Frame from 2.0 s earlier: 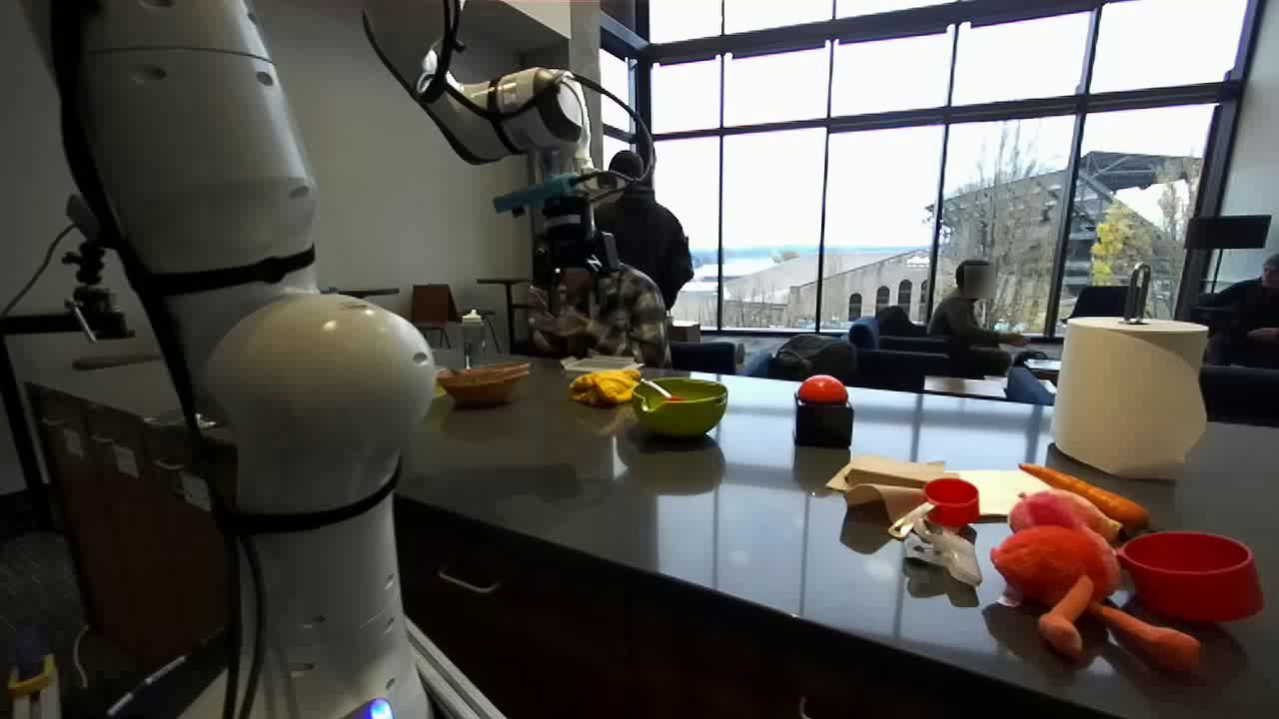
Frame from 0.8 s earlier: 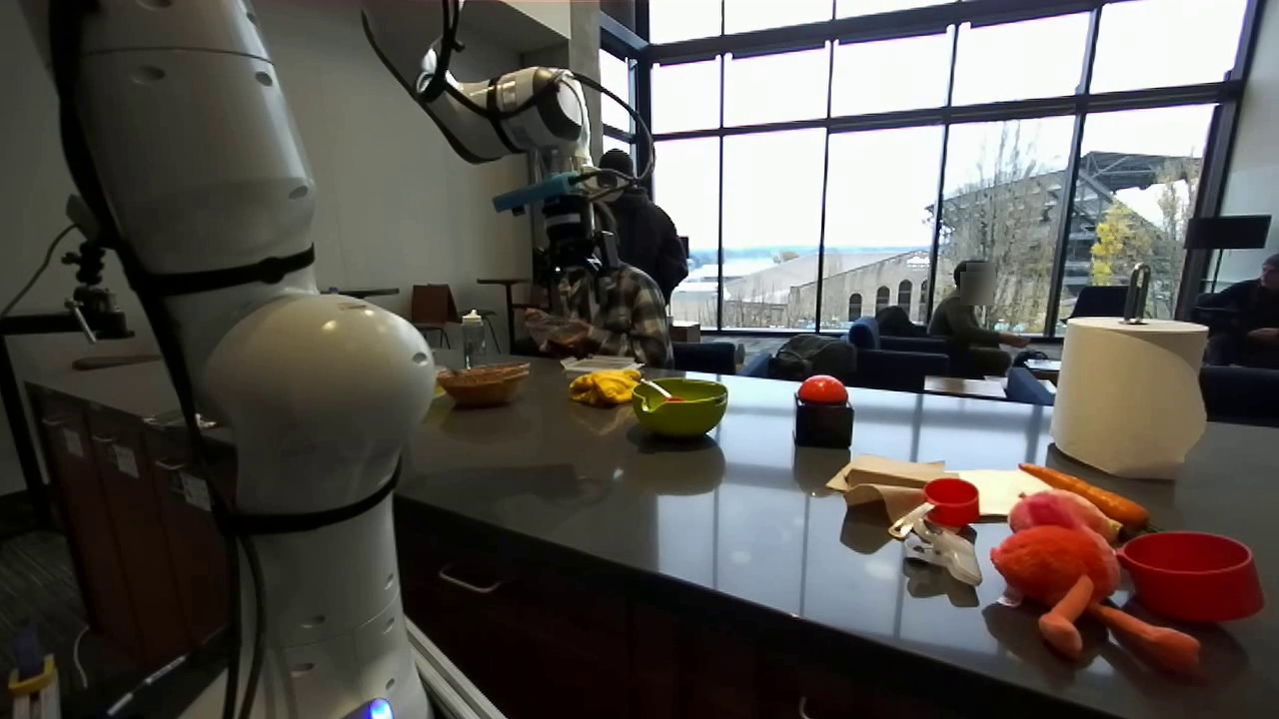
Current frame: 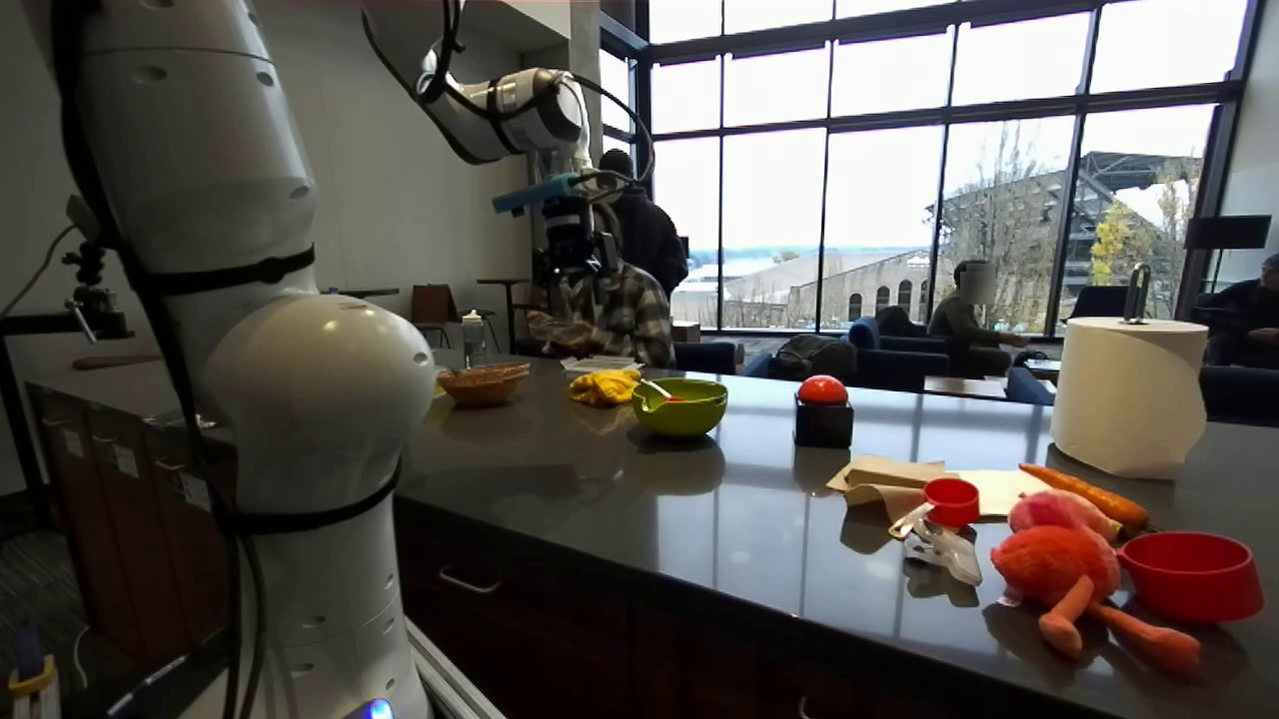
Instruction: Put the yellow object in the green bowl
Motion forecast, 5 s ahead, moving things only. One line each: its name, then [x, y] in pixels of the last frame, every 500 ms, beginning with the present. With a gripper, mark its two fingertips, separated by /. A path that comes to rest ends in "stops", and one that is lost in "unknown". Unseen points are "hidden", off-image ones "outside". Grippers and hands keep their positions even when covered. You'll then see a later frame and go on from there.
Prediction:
robot gripper: [550, 294]/[604, 288] [548, 286]/[602, 282] [536, 302]/[586, 298] [535, 331]/[581, 328] [548, 340]/[592, 338] [556, 336]/[597, 334] [567, 356]/[606, 356] [574, 363]/[612, 363] [582, 370]/[618, 370] [589, 377]/[626, 377] [596, 382]/[633, 382]

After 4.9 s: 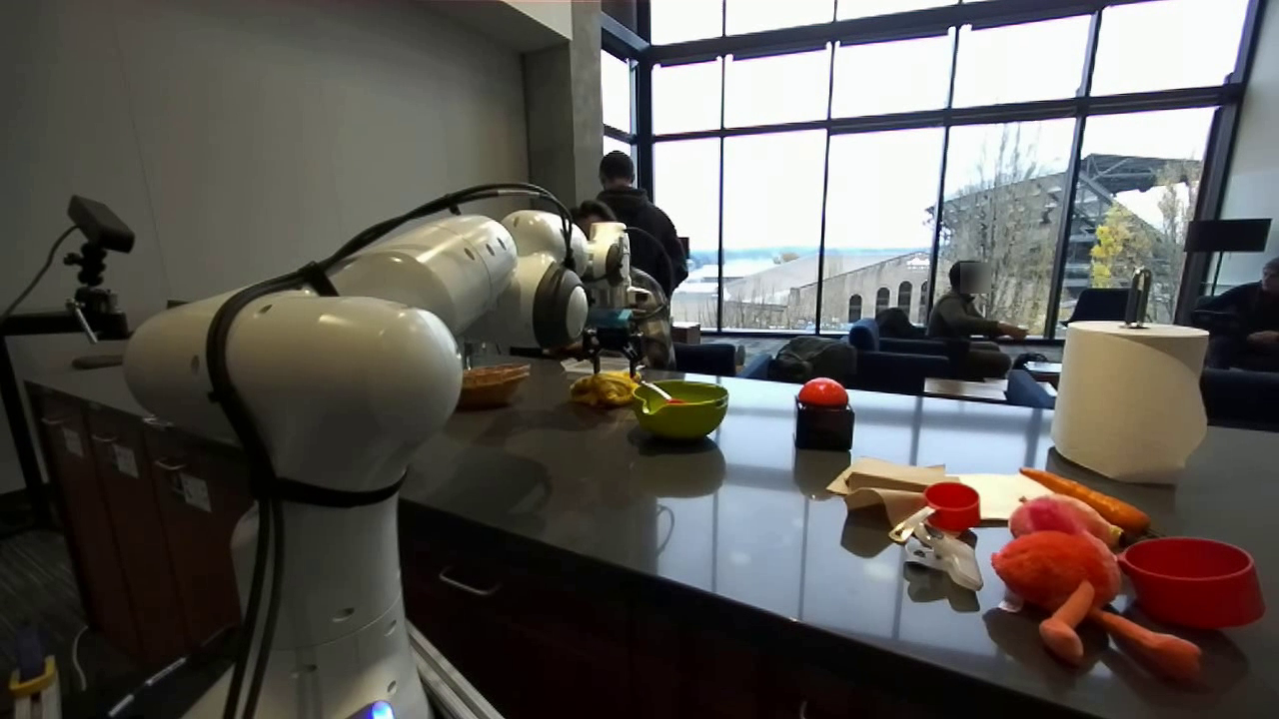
yellow cloth: [605, 387] [605, 388] [606, 390] [607, 391] [604, 382] [597, 370] [578, 342] [581, 315] [583, 288] [610, 302] [636, 316]
robot gripper: [596, 382]/[633, 382] [598, 382]/[633, 382] [606, 388]/[627, 388] [613, 392]/[621, 392] [600, 368]/[608, 368] [586, 339]/[594, 339] [570, 291]/[578, 291] [575, 257]/[584, 256] [580, 224]/[589, 222] [603, 233]/[613, 232] [627, 242]/[637, 242]

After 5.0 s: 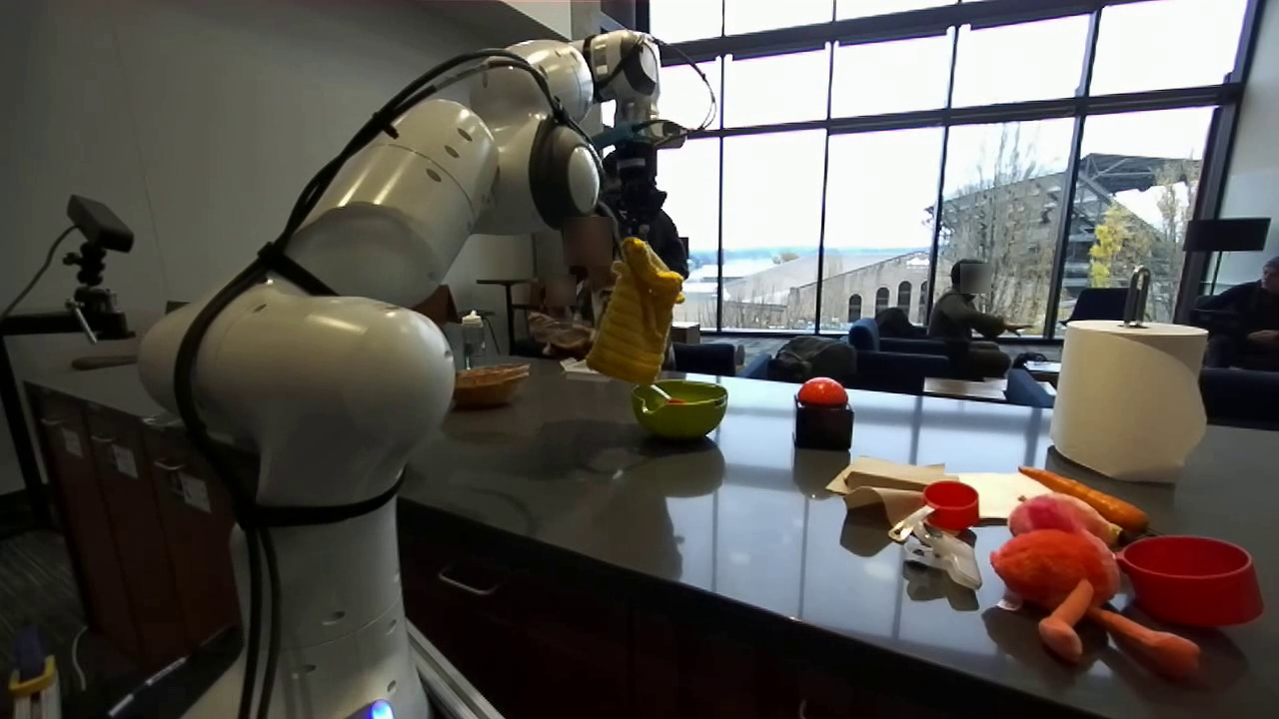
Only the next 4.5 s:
yellow cloth: [636, 316] [647, 324] [674, 324] [671, 324] [674, 389] stops
robot gripper: [627, 242]/[637, 242] [641, 250]/[651, 250] [664, 248]/[674, 248] [661, 248]/[676, 249] [647, 242]/[683, 246] [628, 235]/[680, 241] [610, 232]/[661, 236] [605, 223]/[656, 227] [610, 219]/[663, 223] [611, 218]/[665, 222]

